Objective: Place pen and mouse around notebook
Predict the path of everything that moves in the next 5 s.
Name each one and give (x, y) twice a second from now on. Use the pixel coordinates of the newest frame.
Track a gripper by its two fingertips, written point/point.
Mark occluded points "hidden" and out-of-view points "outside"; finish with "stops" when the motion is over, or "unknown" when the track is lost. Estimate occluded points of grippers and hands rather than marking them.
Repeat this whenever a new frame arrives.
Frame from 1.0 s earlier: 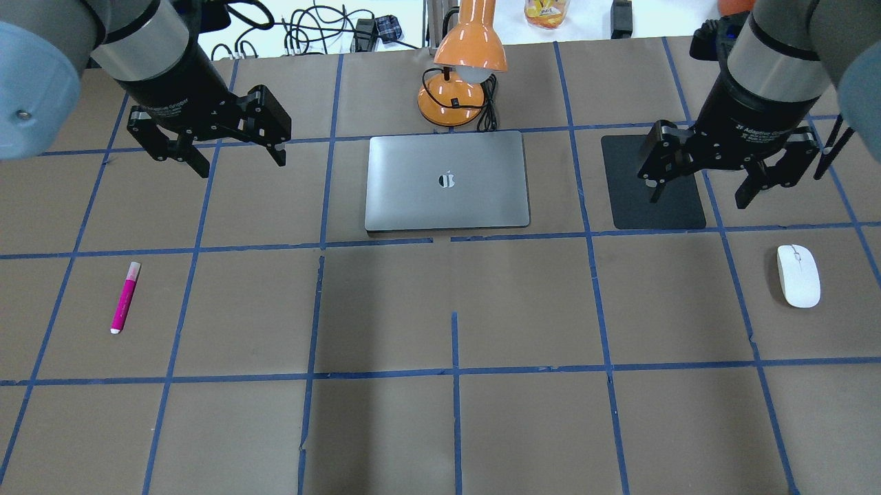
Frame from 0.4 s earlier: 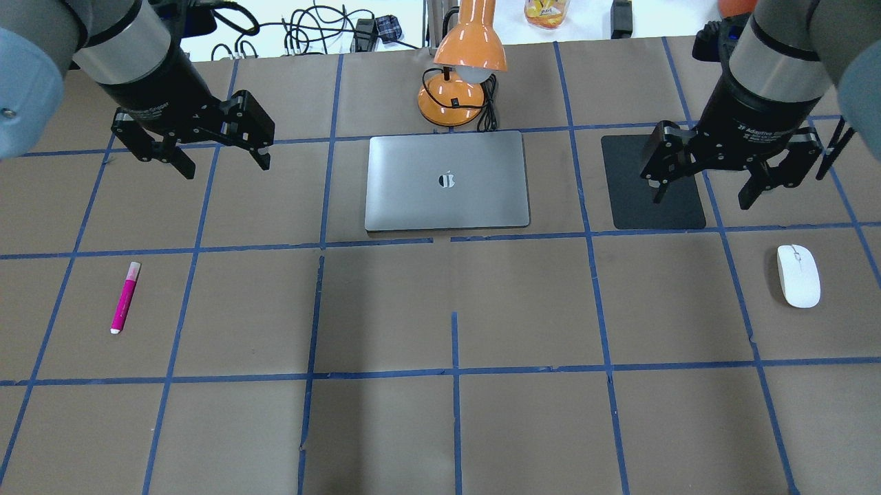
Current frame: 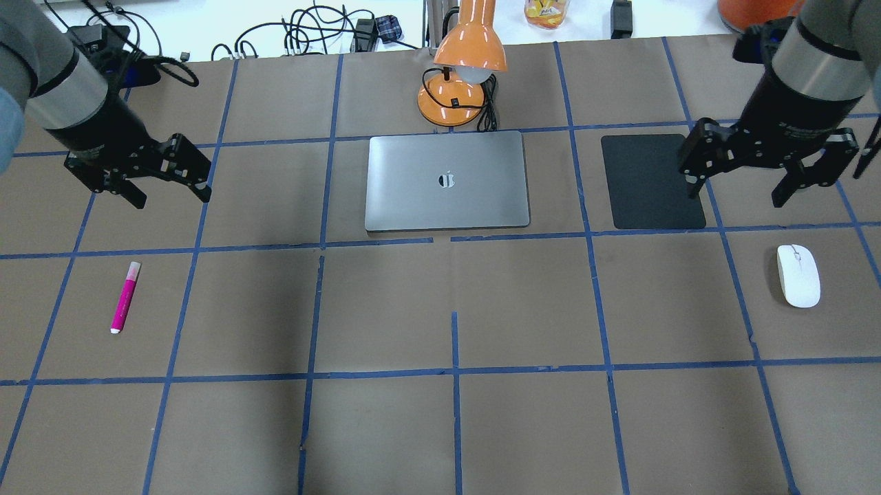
pink pen: (125, 297) (125, 297) (125, 297) (125, 297) (128, 295) (210, 266) (292, 238) (358, 245) (413, 281) (450, 305) (450, 305)
white computer mouse: (798, 275) (798, 275) (798, 275) (798, 275) (798, 275) (800, 276) (801, 276) (787, 254) (763, 213) (710, 173) (657, 157)
robot's left gripper: (144, 211)/(202, 206) (113, 270)/(159, 273) (98, 290)/(141, 294) (117, 294)/(139, 296) (124, 293)/(133, 294) (167, 262)/(176, 258) (276, 233)/(283, 226) (401, 258)/(404, 250) (445, 311)/(445, 302) (447, 301)/(453, 268) (367, 250)/(416, 215)
robot's right gripper: (702, 193)/(780, 201) (770, 214)/(837, 226) (770, 238)/(827, 246) (773, 251)/(828, 257) (773, 264)/(827, 270) (771, 269)/(824, 274) (777, 271)/(814, 275) (783, 266)/(818, 269) (775, 223)/(810, 223) (691, 172)/(724, 170) (637, 157)/(667, 157)

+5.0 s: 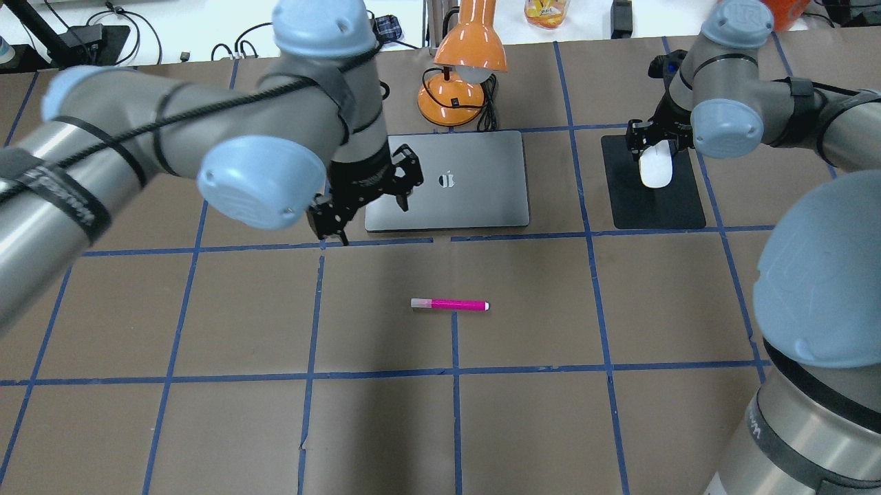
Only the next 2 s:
robot's left gripper: (354, 244)/(406, 212) (223, 182)/(295, 179) (213, 159)/(283, 159) stops
robot's right gripper: (636, 158)/(666, 157) (630, 165)/(663, 165) (632, 159)/(679, 159) (633, 149)/(693, 153) (632, 172)/(706, 177)

